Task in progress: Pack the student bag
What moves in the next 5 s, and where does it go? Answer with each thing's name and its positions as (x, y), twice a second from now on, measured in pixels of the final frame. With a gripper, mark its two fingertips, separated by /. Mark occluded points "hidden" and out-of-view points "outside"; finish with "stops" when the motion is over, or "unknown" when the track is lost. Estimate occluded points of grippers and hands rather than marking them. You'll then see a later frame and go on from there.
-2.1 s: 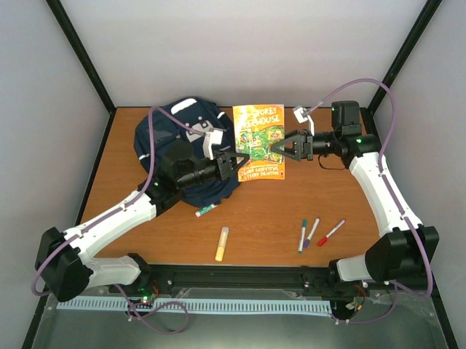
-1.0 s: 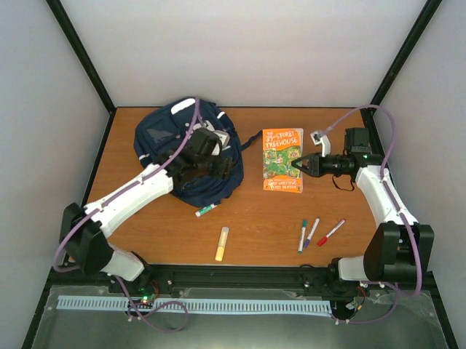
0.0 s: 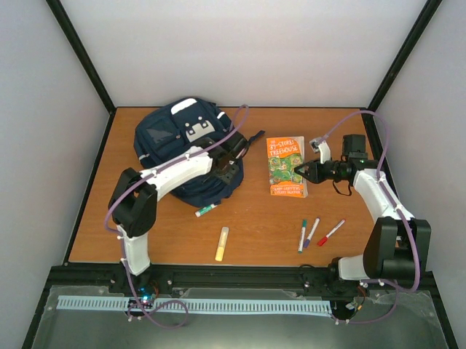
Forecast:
orange paperback book: (287, 167) (286, 167) (286, 168) (286, 168) (285, 168) (275, 168) (242, 193) (224, 191) (215, 184) (209, 181) (204, 179)
green and white glue stick: (206, 210) (206, 210) (206, 210) (206, 210) (206, 210) (206, 210) (204, 211) (200, 213) (199, 215) (197, 216) (195, 218)
robot's left gripper: (216, 167)/(229, 176) (222, 169)/(230, 175) (225, 171)/(233, 177) (222, 170)/(229, 176) (221, 172)/(223, 174) (217, 155)/(218, 156) (212, 152)/(213, 153) (205, 146)/(206, 147) (200, 144)/(202, 144) (194, 140)/(195, 141) (194, 141)/(195, 141)
robot's right gripper: (296, 169)/(298, 168) (295, 170)/(298, 169) (295, 170)/(298, 169) (295, 171)/(298, 170) (295, 171)/(298, 170) (285, 167)/(287, 167) (249, 193)/(250, 194) (231, 187)/(233, 188) (220, 174)/(222, 176) (207, 177)/(209, 179) (209, 178)/(218, 180)

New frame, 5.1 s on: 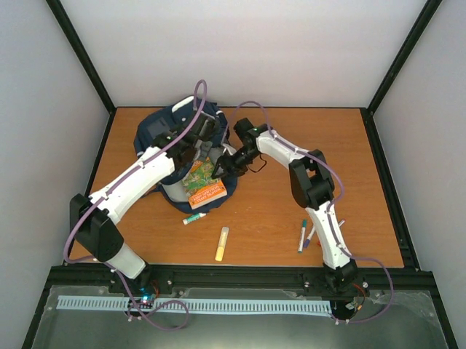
orange paperback book: (202, 179) (202, 178) (201, 178) (200, 176) (195, 167) (189, 157) (185, 151) (184, 150) (184, 152) hidden hidden
robot's left gripper: (193, 141)/(195, 141) (191, 140)/(192, 140) (188, 138)/(189, 139) (188, 138)/(189, 139) (187, 138)/(189, 138) (187, 138)/(189, 138) (186, 136)/(187, 137) (186, 137)/(188, 137) (190, 140)/(195, 141) (196, 147)/(216, 151) (166, 162)/(189, 157)
robot's right gripper: (212, 178)/(221, 179) (225, 191)/(231, 187) (222, 204)/(223, 194) (213, 204)/(212, 195) (204, 192)/(203, 185) (196, 180)/(195, 173) (192, 174)/(191, 167) (207, 180)/(208, 167) (235, 176)/(242, 162) (245, 147)/(257, 141) (237, 150)/(246, 150)

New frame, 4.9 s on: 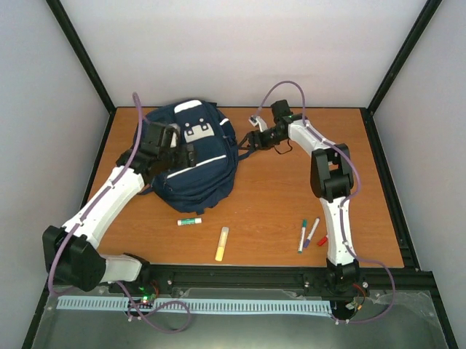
navy blue backpack: (189, 156) (189, 156) (192, 154) (209, 154) (230, 157) (238, 158) (237, 159) (238, 157) (238, 154) stops
robot's left gripper: (171, 157)/(195, 154) (149, 179)/(169, 166) (166, 175)/(181, 165) (186, 168)/(201, 160) (218, 174)/(234, 171) (199, 162)/(220, 159) (188, 181)/(205, 173) (198, 181)/(212, 176) (209, 193)/(221, 189) (210, 194)/(223, 192) (216, 192)/(224, 192)
robot's right gripper: (238, 148)/(247, 148) (233, 157)/(240, 159) (234, 164)/(238, 166) (246, 170)/(248, 172) (278, 175)/(281, 177) (301, 154)/(307, 155) (292, 152)/(306, 140) (250, 196)/(254, 187) (261, 196)/(267, 189) (268, 190)/(275, 183) (268, 190)/(275, 183)

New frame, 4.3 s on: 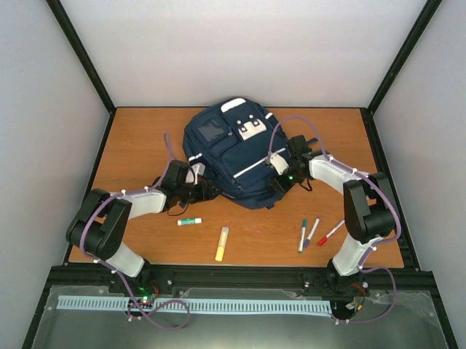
robot's left gripper: (210, 194)/(222, 191) (213, 193)/(224, 192) (216, 194)/(223, 194) (217, 194)/(222, 194) (218, 195)/(221, 195) (220, 196)/(222, 196) (215, 198)/(216, 198) (213, 204)/(214, 204) (213, 197)/(218, 196) (212, 191)/(220, 191) (215, 192)/(222, 194)

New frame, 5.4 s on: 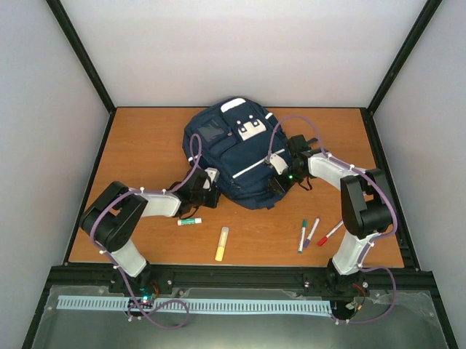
robot's left gripper: (219, 194)/(220, 194) (209, 196)/(212, 197) (210, 192)/(218, 194) (216, 191)/(218, 192) (214, 196)/(214, 196) (208, 195)/(218, 197) (213, 188)/(220, 190) (216, 194)/(218, 195) (226, 204)/(226, 204) (243, 209)/(243, 209) (256, 211)/(262, 216)

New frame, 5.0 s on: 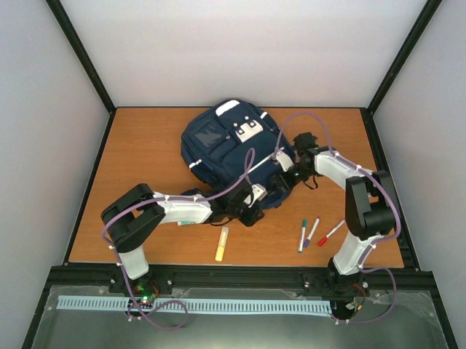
robot's left gripper: (256, 210)/(264, 216) (235, 188)/(249, 195) (229, 193)/(243, 197) (232, 192)/(245, 196) (230, 194)/(243, 199) (230, 194)/(243, 199) (233, 188)/(247, 193) (239, 187)/(251, 193) (238, 188)/(250, 194) (237, 189)/(249, 195) (236, 190)/(247, 198)
robot's right gripper: (270, 188)/(277, 183) (272, 201)/(278, 192) (274, 202)/(278, 197) (274, 193)/(280, 187) (267, 203)/(273, 197) (268, 197)/(270, 195) (269, 198)/(269, 198) (268, 199)/(271, 195) (270, 195)/(273, 193) (271, 194)/(272, 193) (269, 197)/(270, 197)

